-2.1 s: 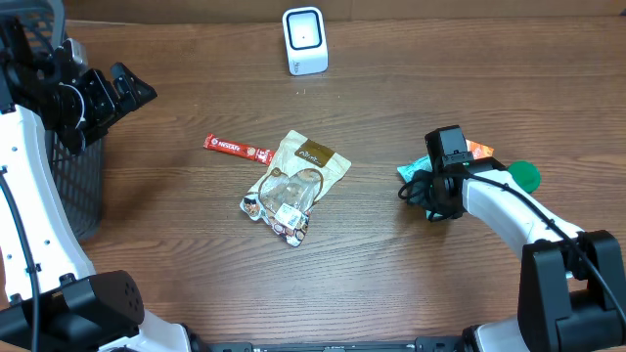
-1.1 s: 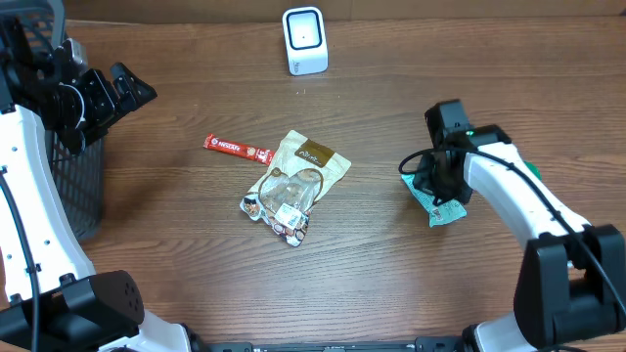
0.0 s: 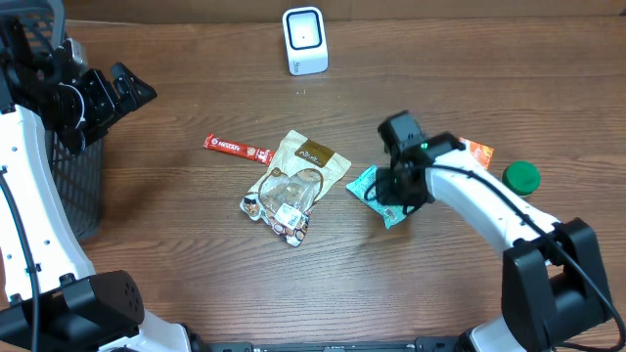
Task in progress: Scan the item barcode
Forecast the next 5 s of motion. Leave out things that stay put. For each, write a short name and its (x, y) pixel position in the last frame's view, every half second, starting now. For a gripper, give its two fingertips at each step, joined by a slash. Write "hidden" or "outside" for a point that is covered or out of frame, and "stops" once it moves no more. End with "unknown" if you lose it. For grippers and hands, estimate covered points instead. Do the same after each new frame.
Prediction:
robot's right gripper: (390, 198)/(395, 198) (388, 219)/(391, 220) (393, 234)/(393, 234) (417, 215)/(420, 216) (417, 191)/(421, 193) (410, 197)/(413, 198) (405, 197)/(418, 201) (400, 197)/(422, 202) (396, 197)/(407, 199) (392, 196)/(405, 199) (379, 182)/(416, 189)

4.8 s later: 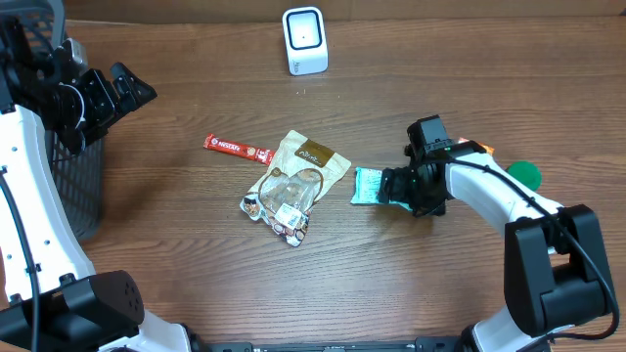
teal packet: (383, 188) (383, 188) (380, 195) (378, 200) (377, 202) (376, 204) (376, 204) (380, 205) (387, 206) stops
robot's right gripper: (380, 200)/(417, 207) (396, 160)/(396, 160) (396, 172)/(400, 173) (405, 234)/(412, 235) (364, 195)/(366, 195) (335, 196)/(335, 196) (342, 196)/(342, 196) (362, 189)/(363, 189) (385, 179)/(388, 179) (398, 178)/(425, 181) (399, 195)/(424, 194)

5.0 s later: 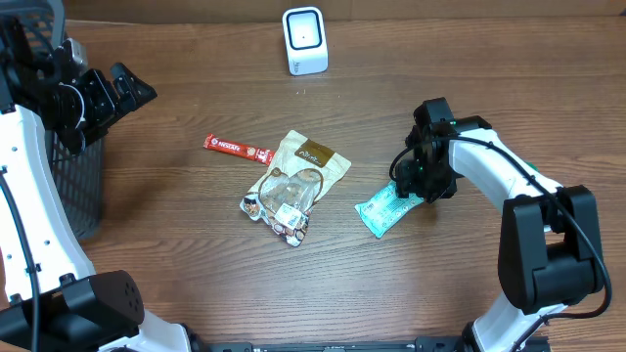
teal packet: (389, 206) (390, 209) (390, 211) (389, 211) (385, 193) (381, 162) (379, 150) (359, 104) (343, 72) (327, 40) (316, 19)
robot's right gripper: (399, 195)/(424, 194) (399, 199)/(420, 199) (399, 198)/(427, 199) (400, 210)/(412, 211) (405, 199)/(406, 199) (401, 162)/(403, 162) (400, 149)/(401, 149) (377, 55)/(378, 54) outside (333, 13)/(334, 12) (330, 22)/(330, 22)

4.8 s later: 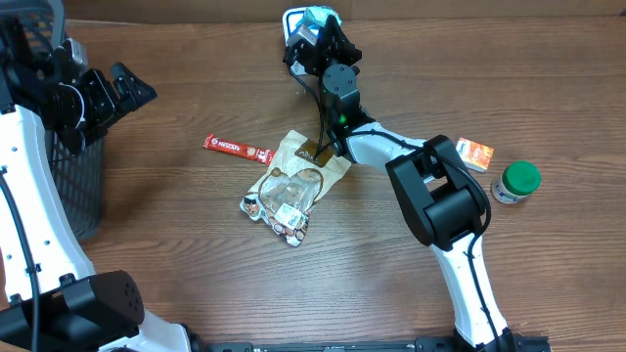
teal packet: (318, 21) (314, 16) (309, 11) (310, 16) (312, 22) (339, 50) (395, 134) (417, 175) (417, 173) (435, 175) (448, 177)
robot's right gripper: (331, 22)/(332, 22) outside (320, 15)/(321, 14) (314, 36)/(314, 35) (314, 36)/(315, 35) (349, 16)/(350, 15) (425, 149)/(426, 148) (420, 146)/(449, 150) (373, 147)/(388, 150) (407, 177)/(423, 181) (395, 176)/(413, 182)

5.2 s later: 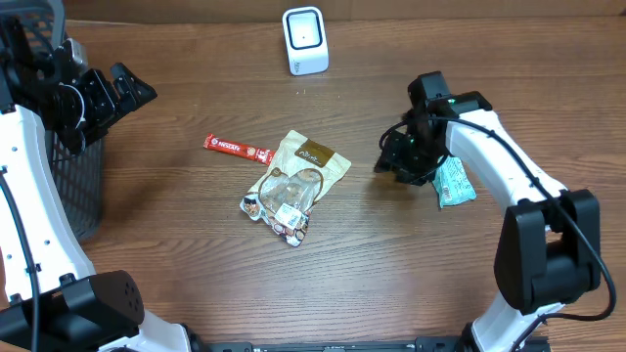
beige snack pouch with clear window: (294, 186) (294, 186) (294, 186) (294, 186) (294, 186) (301, 187) (308, 189) (316, 191) stops
robot's left gripper: (114, 127)/(153, 95) (114, 127)/(153, 95) (114, 127)/(153, 95) (114, 127)/(153, 95) (114, 127)/(153, 95) (114, 127)/(153, 95) (114, 127)/(153, 95) (114, 127)/(153, 95) (103, 99)/(142, 69) (179, 165)/(219, 138) (257, 181)/(269, 178)
robot's right gripper: (376, 171)/(394, 179) (336, 174)/(357, 179) (317, 174)/(342, 176) (299, 176)/(329, 173) (299, 164)/(330, 161) (300, 163)/(333, 158) (330, 184)/(360, 181) (348, 180)/(381, 183) (336, 172)/(371, 173) stops

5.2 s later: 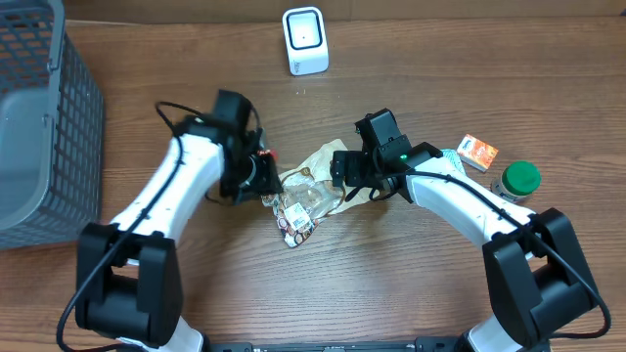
beige snack pouch with clear window: (316, 191) (316, 190) (315, 187) (315, 183) (315, 185) (312, 189) (310, 192) (309, 192) (309, 135) (310, 40) (306, 2)
robot's left gripper: (264, 195)/(280, 192) (272, 210)/(285, 208) (272, 213)/(283, 211) (272, 213)/(284, 211) (272, 213)/(284, 211) (277, 213)/(280, 212) (231, 151)/(232, 151) (134, 144)/(181, 123) stops
robot's right gripper: (333, 172)/(373, 173) (333, 173)/(373, 174) (332, 182)/(372, 184) (323, 175)/(363, 171) (319, 175)/(353, 168) (325, 194)/(334, 193) (326, 184)/(335, 183) (325, 185)/(333, 184) (332, 124)/(341, 119) (342, 5)/outside (312, 5)/outside

